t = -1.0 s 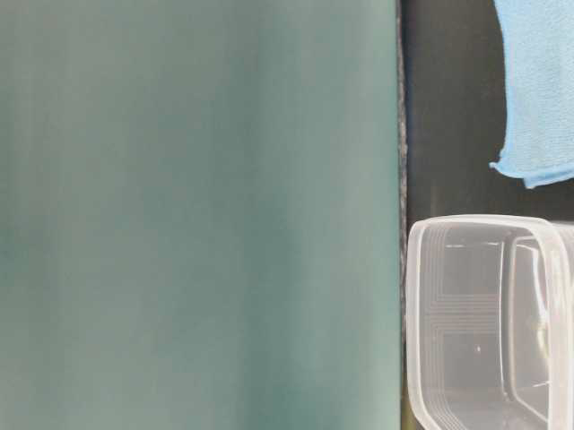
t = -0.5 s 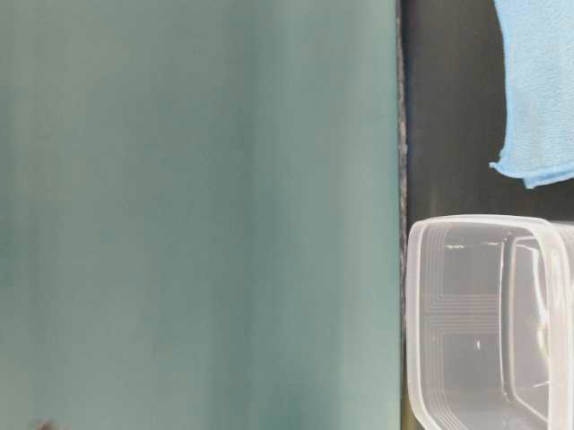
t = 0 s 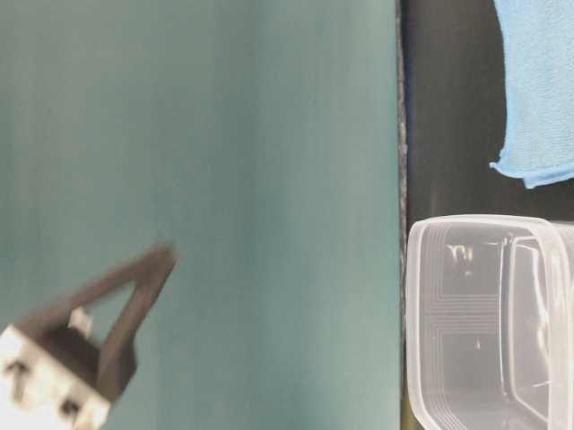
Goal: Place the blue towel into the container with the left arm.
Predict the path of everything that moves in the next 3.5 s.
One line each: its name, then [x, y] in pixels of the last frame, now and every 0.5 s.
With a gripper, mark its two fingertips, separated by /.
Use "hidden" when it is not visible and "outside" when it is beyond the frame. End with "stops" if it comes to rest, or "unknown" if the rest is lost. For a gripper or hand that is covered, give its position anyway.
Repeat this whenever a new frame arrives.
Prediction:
blue towel: [540, 85] [540, 85] [540, 86] [534, 85] [459, 102] [299, 205] [366, 320] [387, 322]
robot gripper: [168, 246]/[175, 255] [353, 95]/[359, 108] [492, 22]/[495, 35] [558, 8]/[558, 19] [442, 46]/[444, 56] [253, 195]/[255, 205] [323, 321]/[327, 334] [345, 327]/[350, 340]

